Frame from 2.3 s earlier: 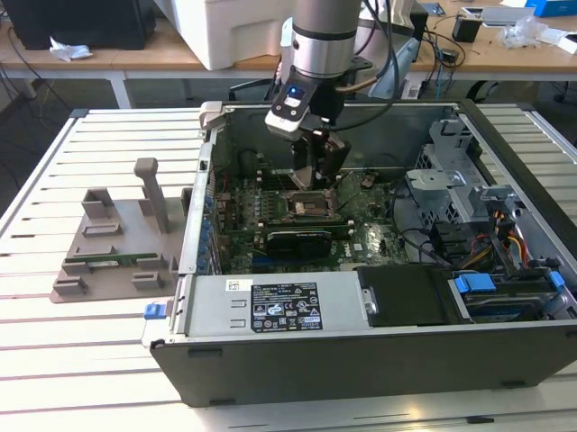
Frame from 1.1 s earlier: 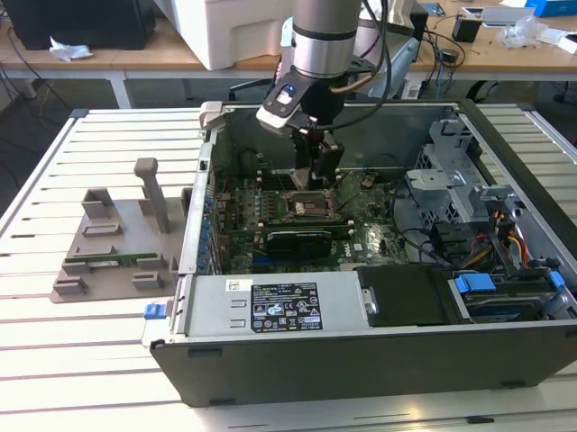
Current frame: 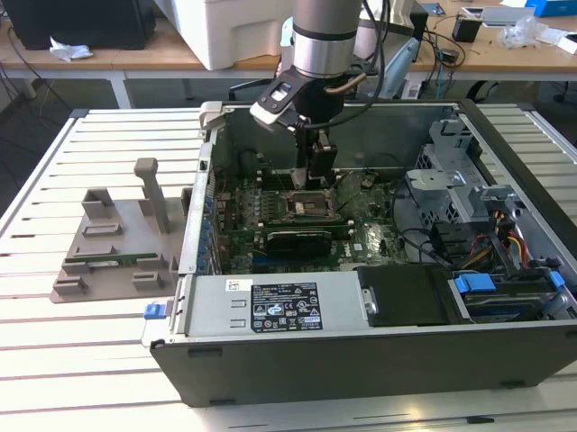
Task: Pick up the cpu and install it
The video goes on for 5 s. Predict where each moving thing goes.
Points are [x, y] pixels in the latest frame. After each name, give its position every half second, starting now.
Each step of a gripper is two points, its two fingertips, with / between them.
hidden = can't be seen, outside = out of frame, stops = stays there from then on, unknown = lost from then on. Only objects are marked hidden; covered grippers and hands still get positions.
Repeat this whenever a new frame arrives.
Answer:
silver square CPU: [305, 178] [305, 178] [305, 180] [306, 184] [307, 189] [308, 193] [308, 198] stops
gripper: [310, 187]/[303, 169] [309, 187]/[304, 169] [309, 188]/[304, 170] [310, 192]/[305, 174] [312, 199]/[307, 181] [312, 202]/[307, 185] [312, 207]/[307, 189] [311, 211]/[307, 193] stops

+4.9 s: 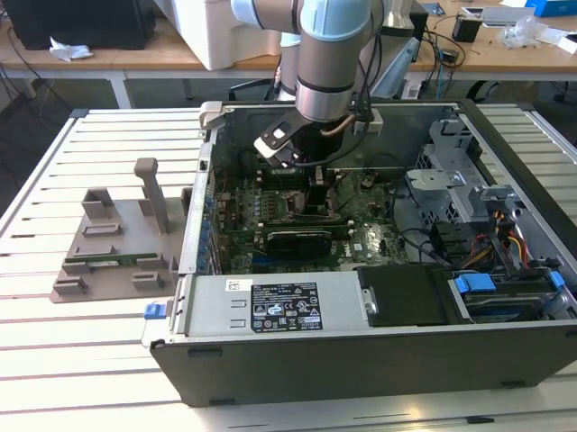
gripper: [309, 212]/[307, 194] [309, 213]/[307, 195] [309, 214]/[307, 197] [309, 214]/[307, 196] [310, 212]/[307, 191] [310, 209]/[307, 188] [309, 204]/[308, 196] stops

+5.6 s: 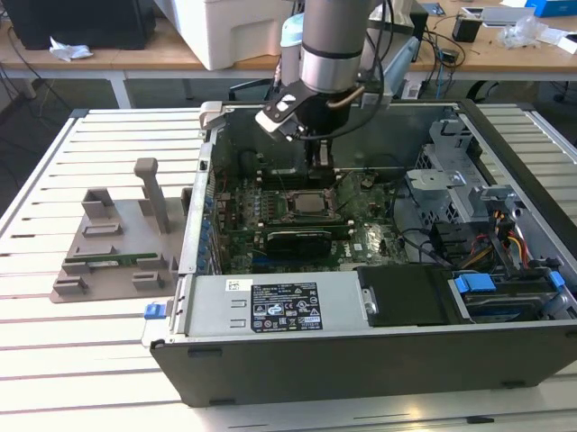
gripper: [311, 186]/[311, 185] [313, 169]/[313, 169] [314, 153]/[314, 153] [314, 150]/[314, 150] [314, 150]/[314, 150] [323, 150]/[323, 149] [338, 149]/[338, 149] [360, 149]/[360, 149] [368, 151]/[368, 150] [368, 157]/[368, 157] [369, 163]/[369, 163]

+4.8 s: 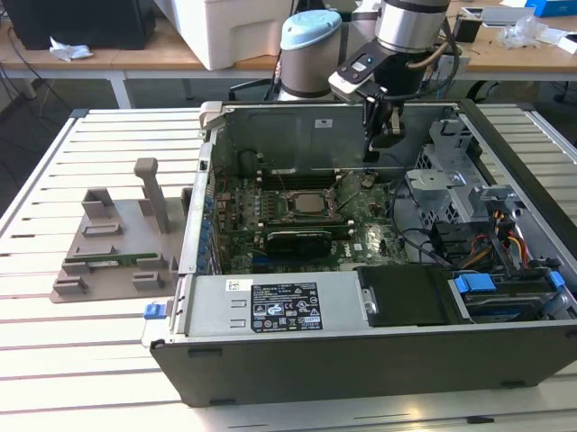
metal CPU socket retention bracket: [343, 191] [343, 191] [343, 191] [343, 191] [340, 191] [337, 190] [334, 190] [330, 192] [322, 196] [315, 200] [309, 203]
gripper: [368, 161]/[368, 160] [371, 167]/[370, 166] [371, 173]/[371, 173] [364, 184]/[364, 184] [353, 185]/[353, 185] [346, 186]/[346, 186] [344, 186]/[344, 186] [342, 187]/[341, 187] [339, 187]/[339, 187] [337, 187]/[336, 187] [329, 190]/[329, 189]

